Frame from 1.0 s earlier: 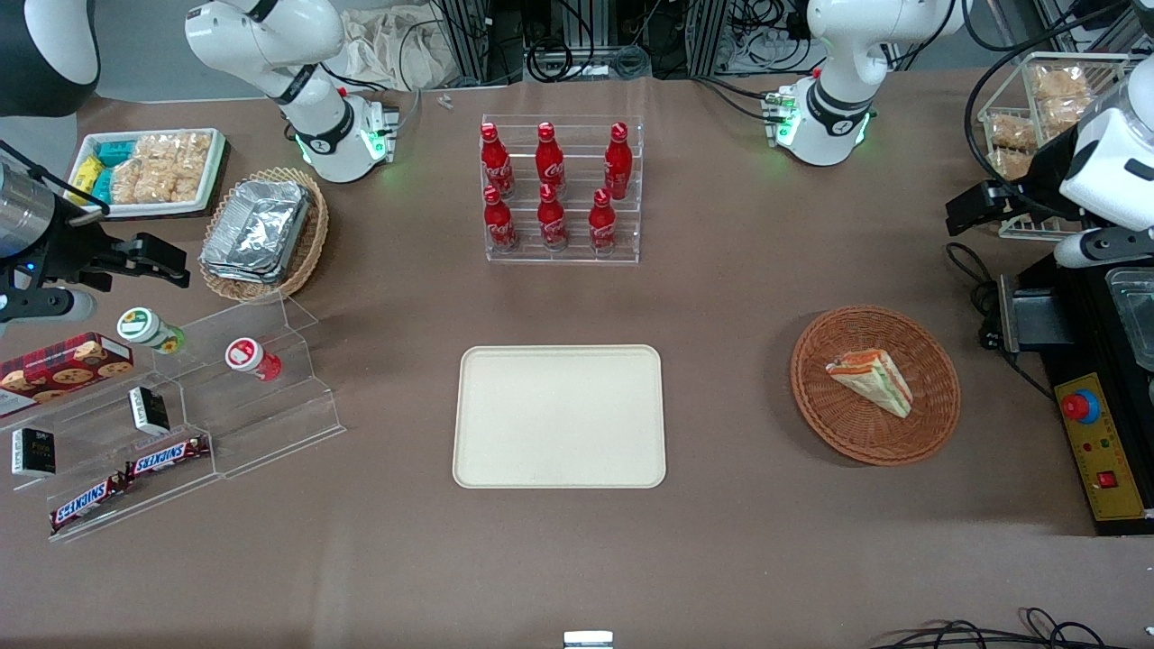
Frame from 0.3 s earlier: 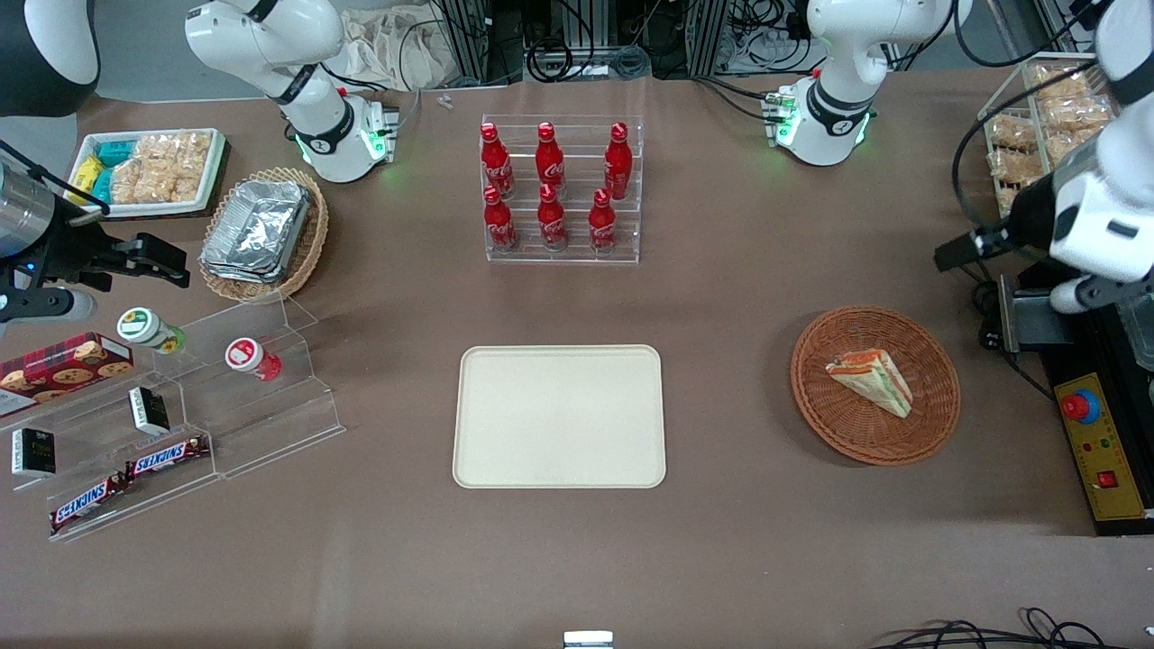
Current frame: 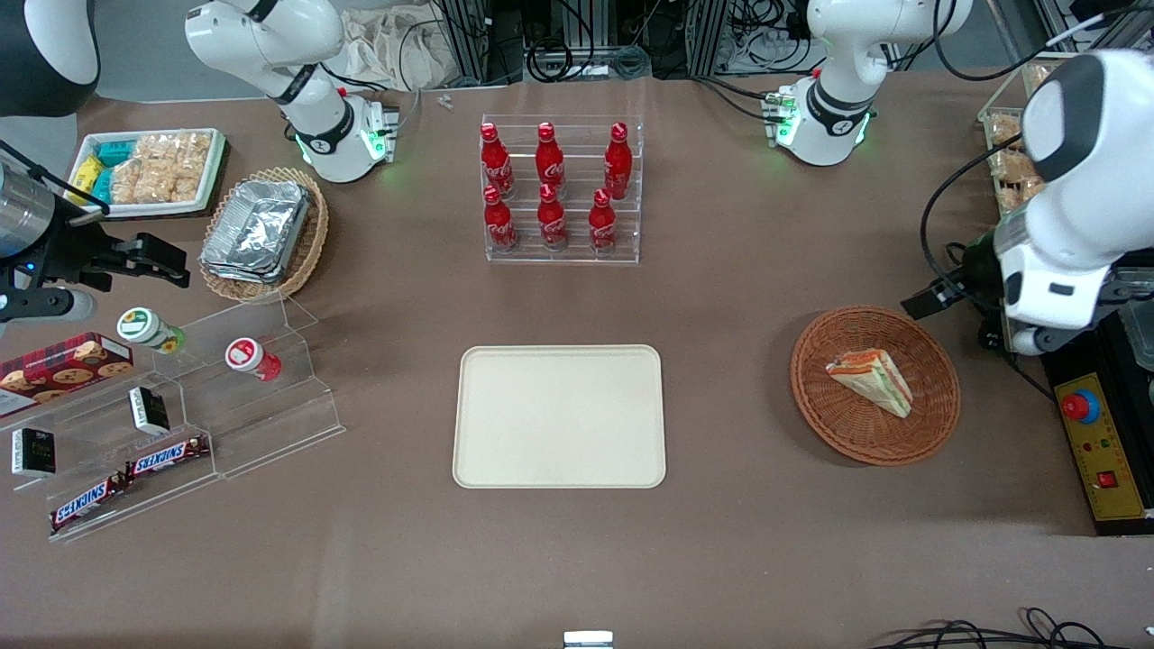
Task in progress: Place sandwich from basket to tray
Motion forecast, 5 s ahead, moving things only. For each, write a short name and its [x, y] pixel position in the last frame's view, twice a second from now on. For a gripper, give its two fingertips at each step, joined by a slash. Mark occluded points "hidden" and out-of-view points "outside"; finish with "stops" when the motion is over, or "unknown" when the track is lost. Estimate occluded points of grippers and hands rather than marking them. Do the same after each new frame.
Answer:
wrapped triangular sandwich: [873, 380] [873, 380] [873, 380] [876, 380] [839, 373] [726, 364] [659, 389] [642, 402] stops
gripper: [914, 319]/[963, 285] [874, 356]/[907, 321] [875, 381]/[901, 344] [875, 388]/[892, 364] [861, 362]/[872, 354] [716, 344]/[726, 342] [643, 368]/[652, 368] [637, 386]/[645, 387] [625, 403]/[667, 401] [702, 390]/[759, 380] [829, 311]/[895, 299]

